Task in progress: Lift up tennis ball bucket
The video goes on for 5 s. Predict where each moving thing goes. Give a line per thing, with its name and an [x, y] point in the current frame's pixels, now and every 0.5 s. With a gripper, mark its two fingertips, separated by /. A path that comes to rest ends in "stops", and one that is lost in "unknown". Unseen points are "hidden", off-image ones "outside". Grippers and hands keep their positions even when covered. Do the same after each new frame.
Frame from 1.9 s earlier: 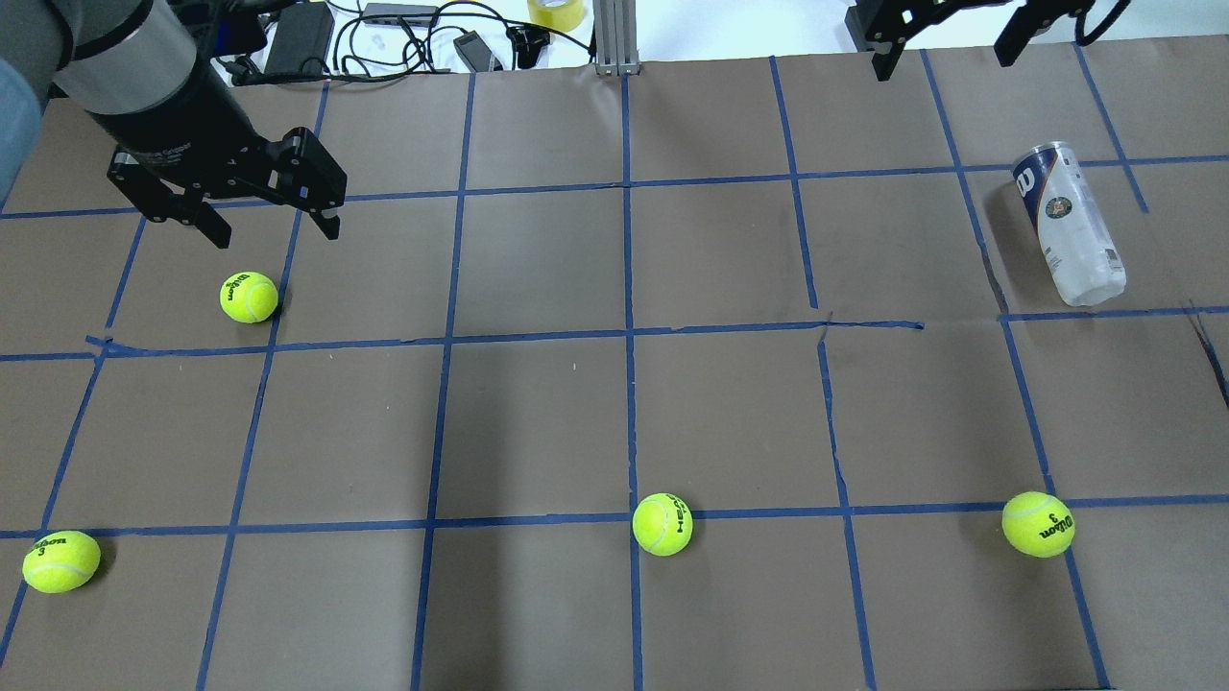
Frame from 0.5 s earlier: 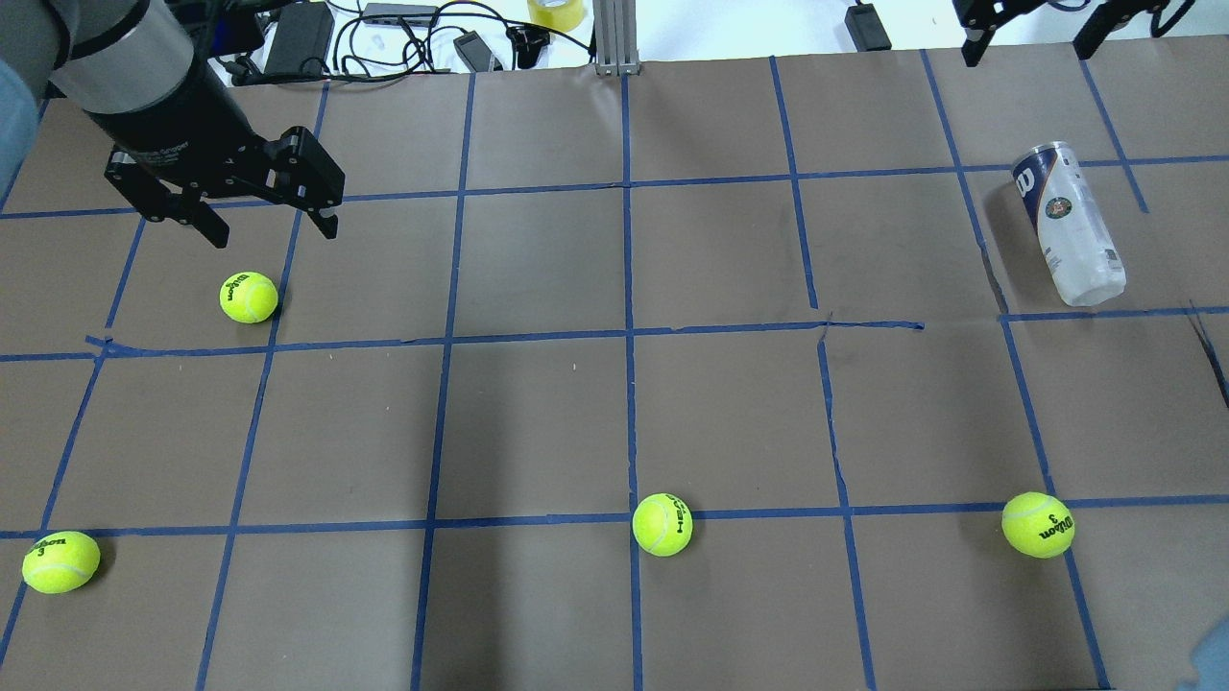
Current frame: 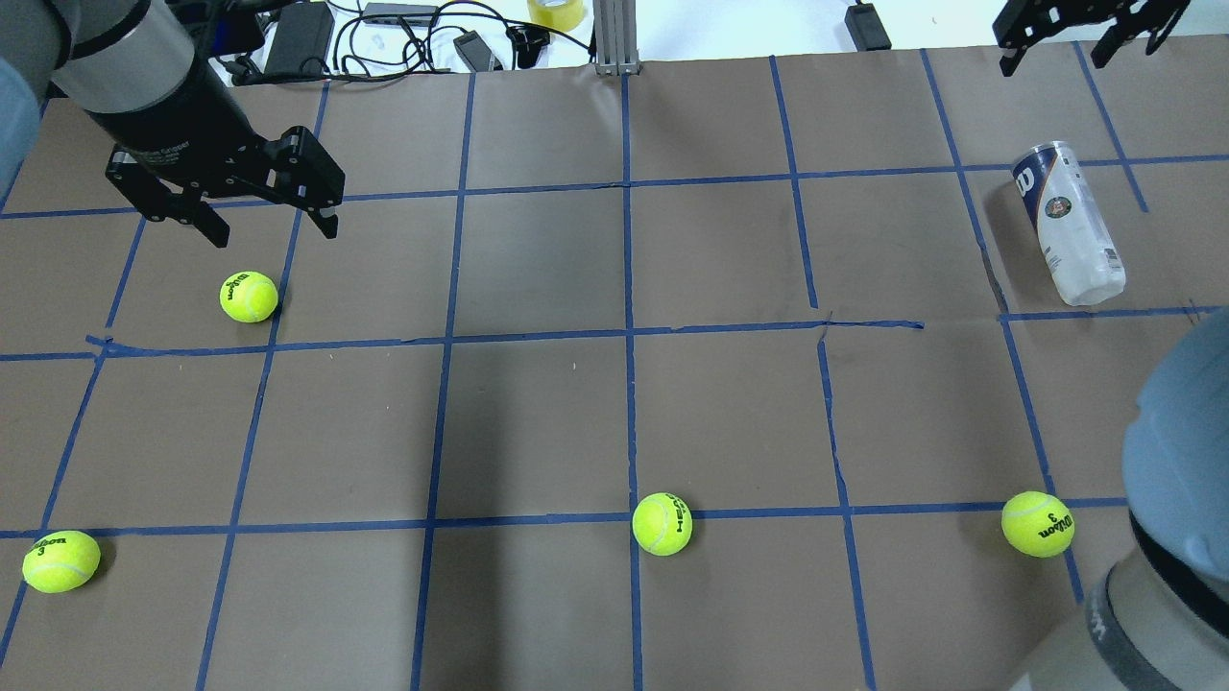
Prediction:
white and blue tennis ball can: [1068, 223] [1068, 223] [1068, 223] [1072, 225] [1072, 224] [1019, 191] [868, 197] [661, 249] [584, 277] stops
robot's left gripper: [229, 240]/[329, 231] [229, 239]/[329, 230] [227, 236]/[327, 226] [225, 234]/[325, 224] [222, 230]/[322, 220] [220, 225]/[321, 215] [200, 217]/[301, 204] [159, 212]/[263, 196] [115, 222]/[218, 202] [104, 224]/[207, 205] [101, 225]/[205, 206]
robot's right gripper: [1023, 87]/[1103, 79] [1041, 138]/[1111, 132] [1028, 170]/[1092, 164] [1024, 179]/[1083, 170] [1025, 178]/[1074, 172] [999, 131]/[1043, 121] [790, 141]/[828, 116] [584, 245]/[600, 201] [506, 309]/[499, 262] [519, 317]/[504, 270] [540, 298]/[523, 237]

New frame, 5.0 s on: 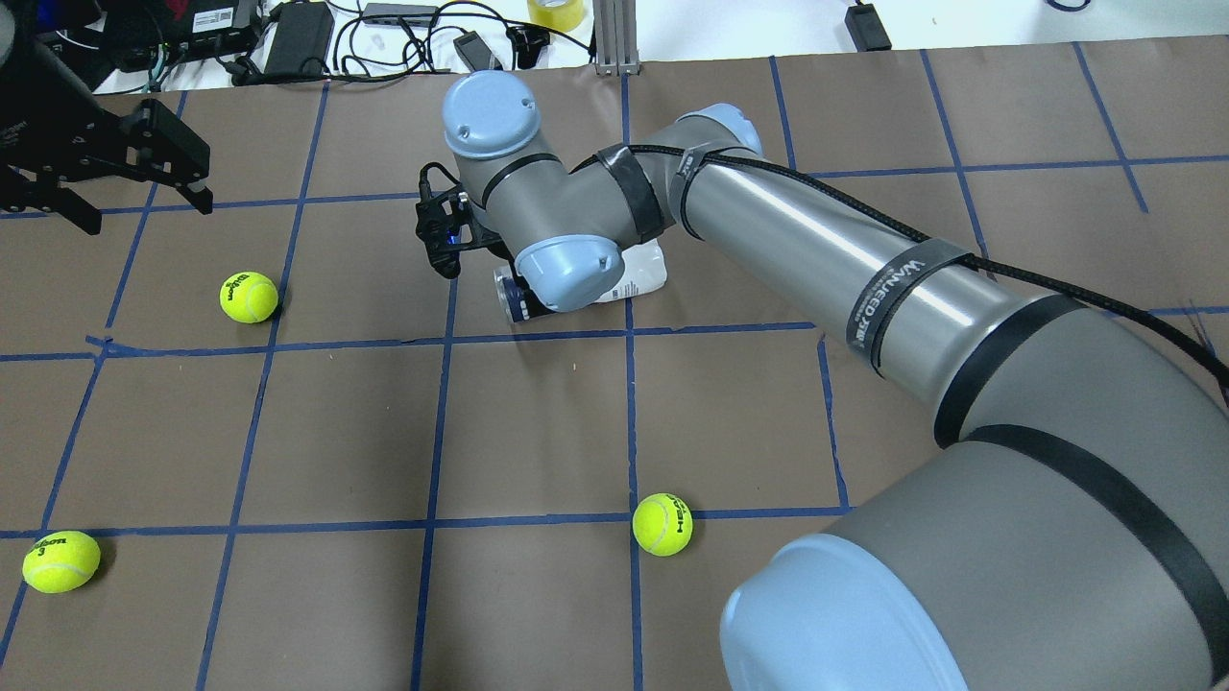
white and blue tennis ball can: [582, 284] [582, 290] [582, 290] [582, 290] [582, 290] [582, 290] [582, 290] [587, 292] [564, 262] [511, 213] [462, 173]
robot's left gripper: [101, 225]/[205, 206] [105, 227]/[207, 207] [180, 237]/[269, 210] [320, 244]/[382, 203] [406, 275]/[457, 235] [458, 299]/[505, 262] [499, 320]/[546, 284] [527, 318]/[558, 290] [531, 261]/[537, 255] [484, 163]/[489, 159] [462, 128]/[466, 127]
robot's right gripper: [539, 295]/[523, 233] [582, 206]/[584, 133] [731, 130]/[769, 57] [822, 122]/[898, 68] [821, 116]/[913, 77] [821, 114]/[912, 76] [820, 114]/[912, 76] [821, 115]/[912, 76] [819, 120]/[909, 81] stops

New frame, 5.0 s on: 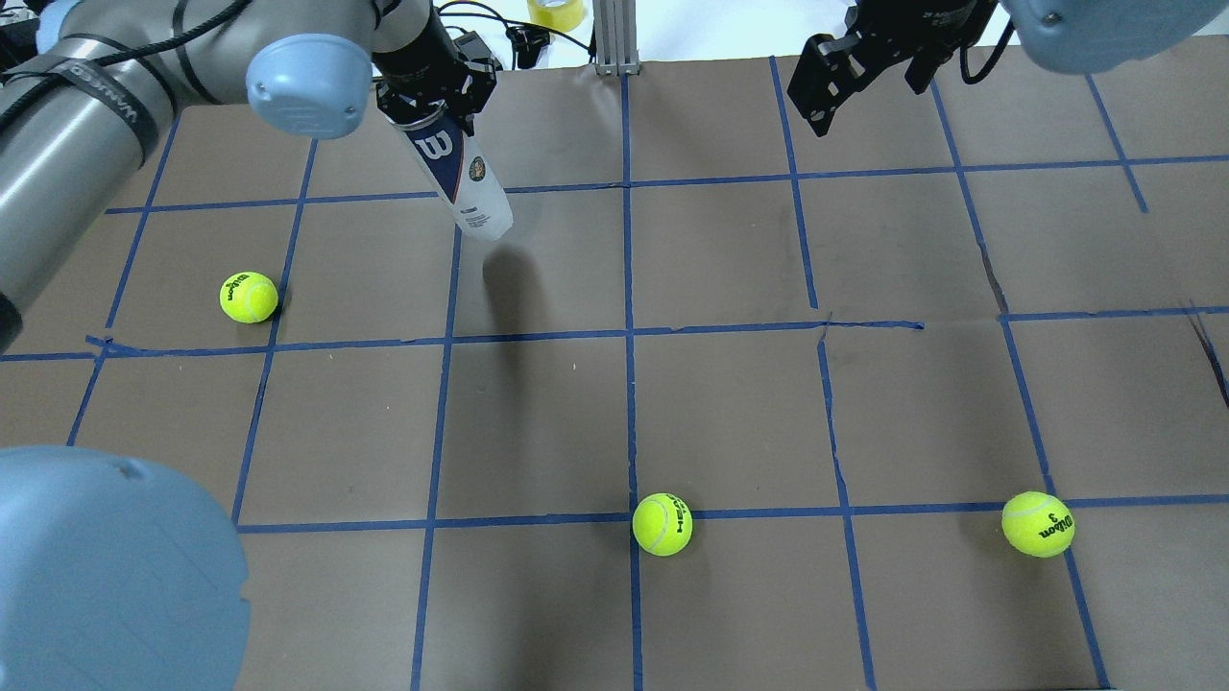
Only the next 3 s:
white and blue tennis ball can: [457, 169] [487, 178] [503, 200] stops
robot's left gripper: [463, 129]/[467, 128] [497, 142]/[501, 142] [520, 175]/[524, 175] [522, 179]/[548, 181] [496, 147]/[572, 146] [420, 124]/[509, 119] [287, 154]/[379, 142]

